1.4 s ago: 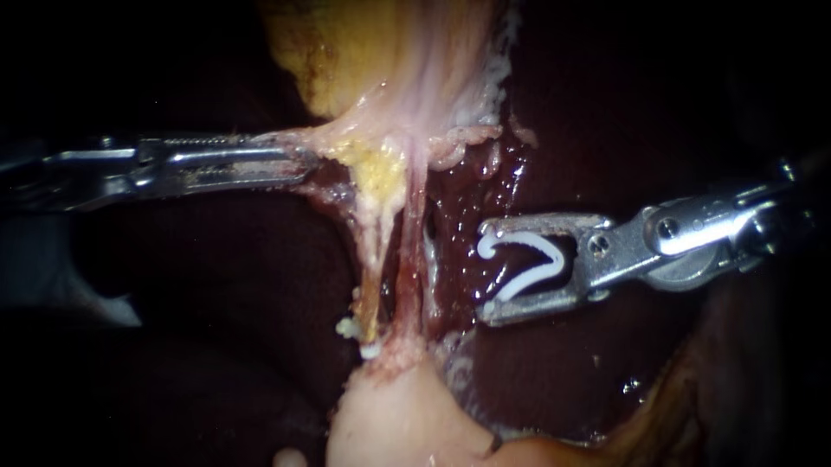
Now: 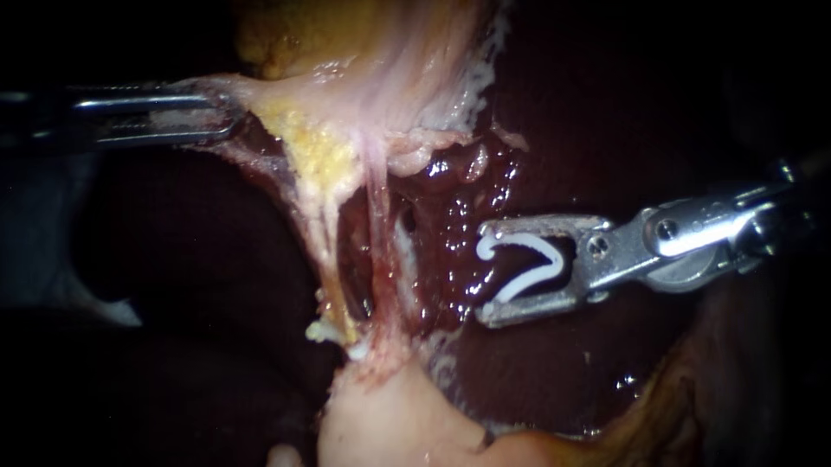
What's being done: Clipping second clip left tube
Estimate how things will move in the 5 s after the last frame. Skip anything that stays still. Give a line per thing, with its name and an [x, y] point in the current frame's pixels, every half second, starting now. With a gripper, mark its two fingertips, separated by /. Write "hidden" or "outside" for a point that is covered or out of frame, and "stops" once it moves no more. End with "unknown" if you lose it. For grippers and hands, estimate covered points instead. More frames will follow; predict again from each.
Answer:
white surgical clip: [522, 266] [491, 285] [461, 304] [430, 323] [408, 310] [378, 304] [343, 311] [328, 332] [319, 355] [318, 365] [316, 367]
right gripper: [480, 230]/[476, 317] [450, 249]/[446, 336] [419, 268]/[416, 356] [388, 287]/[386, 376] [370, 277]/[364, 359] [343, 274]/[333, 350] [309, 283]/[299, 355] [292, 306]/[286, 381] [282, 326]/[274, 401] [280, 336]/[273, 414] [274, 344]/[269, 407]

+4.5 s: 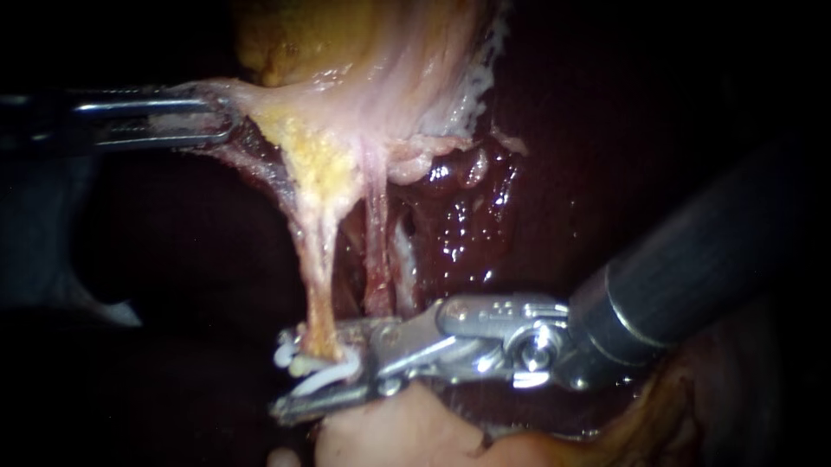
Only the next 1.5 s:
right gripper: [280, 336]/[273, 414] [274, 344]/[269, 407] [268, 352]/[266, 389] [264, 358]/[264, 375]

